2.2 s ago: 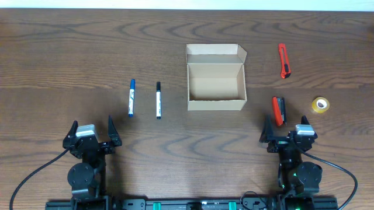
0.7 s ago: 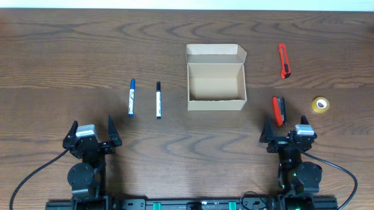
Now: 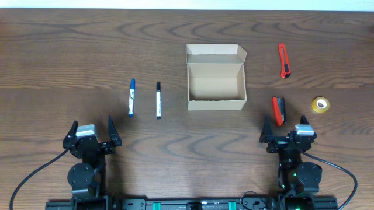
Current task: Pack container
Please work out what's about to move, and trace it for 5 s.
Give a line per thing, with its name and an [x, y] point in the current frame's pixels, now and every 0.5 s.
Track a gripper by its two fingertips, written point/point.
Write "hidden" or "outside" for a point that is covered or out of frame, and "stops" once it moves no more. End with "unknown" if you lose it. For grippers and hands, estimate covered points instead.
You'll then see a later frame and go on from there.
robot's right gripper: [268, 116]/[299, 117] [268, 116]/[299, 117] [268, 116]/[297, 118] [271, 115]/[301, 120] [277, 110]/[309, 115] [287, 103]/[321, 106] [284, 96]/[318, 95] [318, 88]/[348, 100] [325, 94]/[352, 109] [326, 100]/[351, 117] [331, 104]/[353, 123]

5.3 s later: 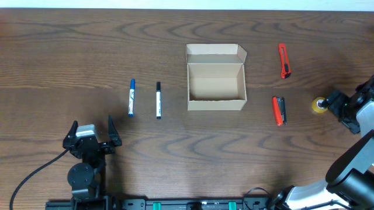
yellow tape roll: [320, 104] [320, 104] [320, 104] [322, 106] [324, 108] [323, 106] [324, 69] [272, 36] [231, 56] [220, 87] [220, 94]
robot's right gripper: [327, 104]/[349, 122] [328, 103]/[349, 121] [327, 104]/[348, 122] [323, 107]/[344, 125] [330, 113]/[337, 118] [332, 111]/[332, 111] [337, 77]/[337, 77] [272, 24]/[272, 24] [225, 64]/[225, 64] [225, 85]/[225, 85] [224, 91]/[227, 91]

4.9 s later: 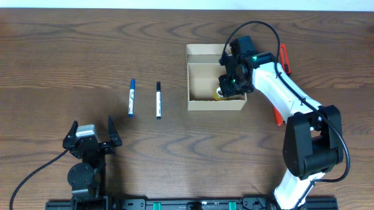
robot's right gripper: [226, 91]/[226, 91] [220, 91]/[231, 88] [254, 30]/[281, 27] [289, 58]/[320, 59] [282, 83]/[312, 85] [265, 104]/[294, 105] [272, 96]/[300, 93] [267, 104]/[292, 103] [266, 105]/[291, 104] [264, 108]/[289, 108] [265, 107]/[289, 107]

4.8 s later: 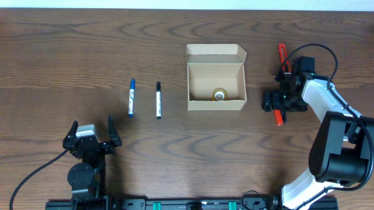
red and black stapler: [279, 111] [279, 111] [279, 111] [279, 111] [283, 93] [261, 60] [230, 59] [214, 75] [215, 80] [215, 87] [208, 90]
robot's right gripper: [265, 107]/[289, 107] [264, 108]/[289, 108] [266, 109]/[289, 110] [278, 108]/[278, 109] [278, 102]/[279, 102] [271, 39]/[272, 39] [215, 57]/[216, 57] [209, 75]/[210, 74] [209, 81]/[209, 80] [211, 88]/[211, 87] [208, 92]/[214, 86]

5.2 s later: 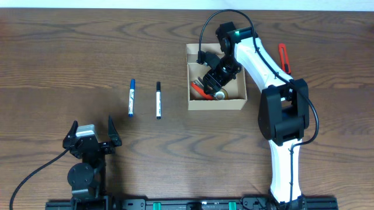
robot's right gripper: [207, 93]/[216, 86] [204, 82]/[216, 73] [246, 39]/[275, 29] [308, 25]/[337, 26] [288, 39]/[312, 41] [282, 48]/[305, 49] [281, 55]/[304, 56] [277, 65]/[300, 67] [276, 64]/[298, 65] [269, 61]/[290, 60] [281, 61]/[281, 61]

